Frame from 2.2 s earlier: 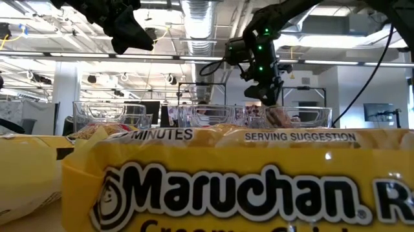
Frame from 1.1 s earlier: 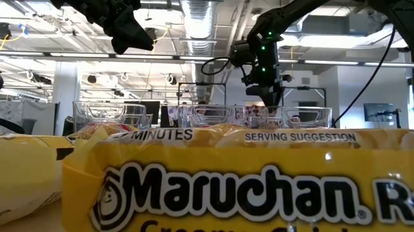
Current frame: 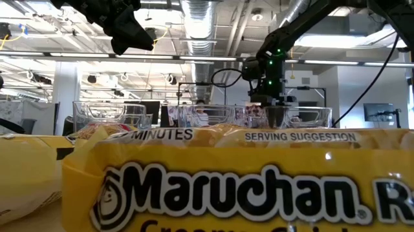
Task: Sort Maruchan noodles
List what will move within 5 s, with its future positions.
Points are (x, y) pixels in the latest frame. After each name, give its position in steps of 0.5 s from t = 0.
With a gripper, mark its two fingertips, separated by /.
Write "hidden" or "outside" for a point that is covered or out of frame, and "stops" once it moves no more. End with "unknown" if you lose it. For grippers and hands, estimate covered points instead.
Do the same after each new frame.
black and orange noodle packet: hidden hidden (281, 132) (280, 124) (279, 121) (277, 124) (274, 124) (273, 128) (273, 132) stops
robot's left gripper: (152, 46)/(152, 42) (152, 46)/(152, 42) (152, 46)/(152, 42) (152, 48)/(152, 44) (152, 48)/(152, 44) (152, 48)/(152, 44) (152, 48)/(152, 44) (152, 48)/(152, 44) (152, 48)/(152, 44) (152, 47)/(152, 42) (150, 37)/(149, 30)
robot's right gripper: (270, 128)/(278, 126) (272, 134)/(279, 132) (277, 133)/(277, 133) (280, 117)/(280, 116) (282, 112)/(282, 112) (278, 118)/(280, 116) (276, 120)/(282, 115) (279, 120)/(285, 114) (287, 118)/(292, 112) (274, 87)/(280, 83) (279, 54)/(282, 55)

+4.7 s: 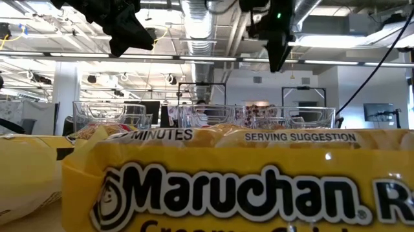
robot's left gripper: (152, 46)/(152, 40) (144, 25)/(142, 16) (143, 7)/outside outside outside (103, 6)/outside (65, 27)/outside (47, 14)/outside (11, 77)/outside (50, 105)/(25, 83) (59, 113)/(36, 94)
robot's right gripper: (273, 72)/(277, 71) (285, 48)/(287, 50) (287, 42)/(288, 45) (278, 40)/(281, 44) (278, 40)/(281, 44) stops

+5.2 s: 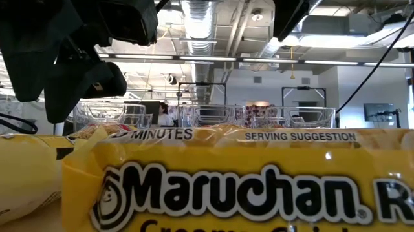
yellow Maruchan noodle packet: (14, 175) (14, 176) (13, 177) (17, 172) (22, 167) (45, 140) (82, 120) (141, 94) (202, 62) (214, 69) (210, 84)
robot's left gripper: (56, 111)/(32, 90) (46, 132)/(15, 112) (5, 170)/outside outside (18, 134)/(18, 134) (48, 95)/(48, 95) (105, 70)/(105, 70) (157, 55)/(157, 55) (201, 36)/(201, 36) (208, 53)/(208, 53) (205, 69)/(205, 69)
robot's right gripper: (275, 38)/(280, 42) (274, 31)/(277, 37) (273, 31)/(277, 37) (272, 31)/(276, 37) (272, 31)/(276, 37) (272, 31)/(276, 37) (273, 29)/(277, 36) (281, 15)/(285, 24) outside/(294, 8) outside/(298, 1) outside/(295, 6)

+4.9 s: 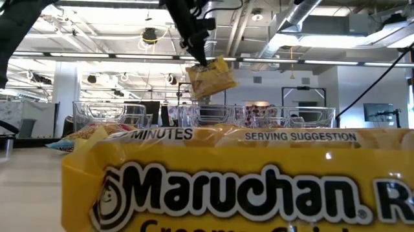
yellow Maruchan noodle packet: (211, 79) (207, 107) (208, 117) (209, 123) (210, 128) stops
robot's left gripper: (205, 65)/(205, 65) (204, 93)/(204, 93) (205, 100)/(205, 100) (204, 110)/(204, 110) (207, 110)/(208, 110) (201, 95)/(202, 94) (196, 52)/(196, 50) (183, 17)/(184, 13) outside (173, 8)/(173, 5) (161, 22)/(161, 18)
robot's right gripper: outside/(295, 5) outside/(293, 7) outside/(293, 7) outside/(293, 7) outside/(293, 7) outside/(293, 7) outside/(301, 3) (338, 6)/(333, 22) outside/(400, 17) outside outside

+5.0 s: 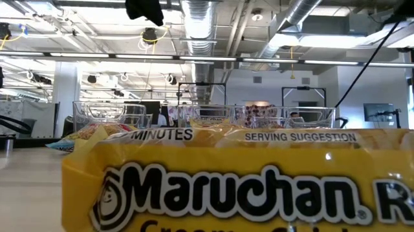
black and orange noodle packet: hidden hidden hidden hidden hidden (402, 102) (359, 79) (304, 50) (286, 58) (285, 86) (286, 110)
robot's left gripper: (161, 22)/(161, 18) (159, 21)/(158, 16) (158, 20)/(158, 15) (157, 21)/(156, 16) (157, 21)/(156, 16) (156, 21)/(156, 16) (151, 24)/(150, 20) (147, 26)/(147, 22) (147, 26)/(147, 22) (144, 28)/(144, 24) (144, 28)/(144, 24)
robot's right gripper: outside outside outside outside outside outside (357, 51)/(357, 51) (288, 33)/(288, 33) (279, 47)/(279, 47) (276, 78)/(276, 78) (278, 103)/(278, 103)

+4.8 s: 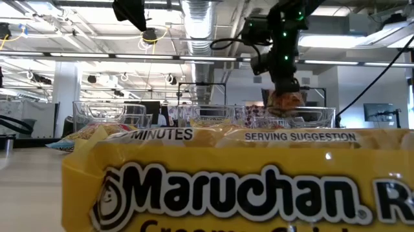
black and orange noodle packet: (285, 103) (288, 120) (287, 121) (287, 122) (285, 124) (285, 127) (285, 129) (284, 132) hidden hidden hidden
robot's left gripper: (144, 28)/(144, 24) (144, 28)/(144, 24) (144, 28)/(144, 24) (144, 28)/(144, 24) (144, 28)/(144, 24) (144, 28)/(144, 24) (144, 28)/(144, 24) (144, 28)/(144, 24) (144, 28)/(144, 24) (144, 29)/(144, 24) (135, 35)/(134, 31)
robot's right gripper: (278, 94)/(278, 94) (278, 111)/(278, 111) (277, 114)/(276, 111) (279, 114)/(277, 110) (279, 112)/(277, 107) (275, 101)/(275, 98) (283, 118)/(284, 120) (294, 140)/(295, 139) (285, 134)/(287, 133) (289, 130)/(290, 130) (278, 107)/(279, 108)

